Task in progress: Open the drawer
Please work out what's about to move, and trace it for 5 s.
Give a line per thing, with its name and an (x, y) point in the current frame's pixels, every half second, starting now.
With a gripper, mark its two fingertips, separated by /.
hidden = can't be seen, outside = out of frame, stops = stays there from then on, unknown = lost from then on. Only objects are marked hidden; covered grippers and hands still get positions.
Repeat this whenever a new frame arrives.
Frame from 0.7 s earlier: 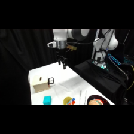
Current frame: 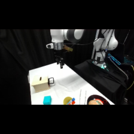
wooden drawer with red front and black handle: (44, 82) (44, 82) (44, 82) (44, 82) (44, 82) (44, 82) (44, 82) (44, 82) (46, 82) (52, 81) (58, 81)
black robot gripper: (58, 64)/(62, 68) (56, 66)/(58, 71) (54, 69)/(55, 73) (52, 71)/(53, 75) (52, 73)/(52, 77) (52, 75)/(52, 79) (52, 77)/(51, 81) (52, 79)/(52, 82) (55, 79)/(55, 83) (60, 80)/(61, 83) (65, 79)/(66, 83)

